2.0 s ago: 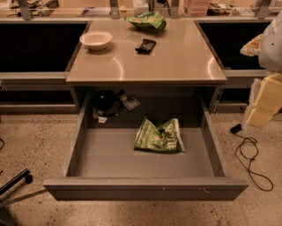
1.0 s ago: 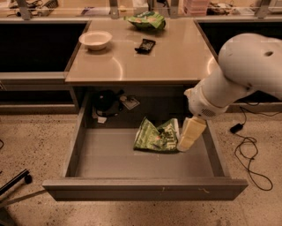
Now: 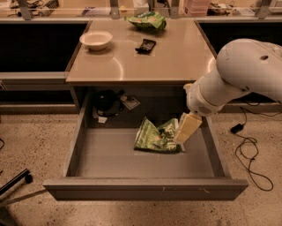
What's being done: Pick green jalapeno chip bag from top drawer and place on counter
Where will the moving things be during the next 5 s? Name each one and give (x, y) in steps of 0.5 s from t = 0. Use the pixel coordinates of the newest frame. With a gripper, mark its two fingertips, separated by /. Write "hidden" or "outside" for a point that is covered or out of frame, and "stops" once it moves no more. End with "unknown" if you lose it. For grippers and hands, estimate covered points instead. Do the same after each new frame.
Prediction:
green jalapeno chip bag: (159, 137) (159, 137) (159, 137) (159, 137) (159, 137) (159, 137) (159, 138) (158, 138) (155, 129) (152, 115) (149, 101)
robot gripper: (177, 142)/(184, 87) (161, 132)/(170, 82) (155, 130)/(166, 84) (155, 135)/(166, 90) (156, 143)/(168, 99) (156, 151)/(168, 108) (155, 152)/(163, 117) (154, 149)/(159, 126) (151, 137)/(154, 121) (147, 120)/(150, 108) (144, 103)/(146, 96)

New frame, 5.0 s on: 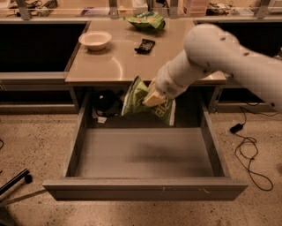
green jalapeno chip bag: (149, 101) (147, 86) (145, 70) (145, 52) (149, 32) (156, 32) (159, 43) (161, 55) (162, 59) stops
robot gripper: (144, 103)/(146, 96) (142, 88)/(144, 81) (140, 73)/(142, 65) (139, 55)/(142, 47) (144, 34)/(146, 28) (151, 35)/(153, 28) (156, 45)/(157, 38) (158, 56)/(159, 50) (158, 60)/(159, 53) (158, 60)/(159, 53) (154, 68)/(162, 45)

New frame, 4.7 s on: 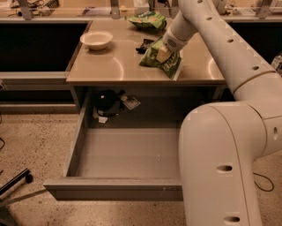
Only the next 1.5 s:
robot gripper: (158, 60)/(159, 53) (153, 70)/(163, 41) (150, 71)/(163, 34) (149, 71)/(163, 32)

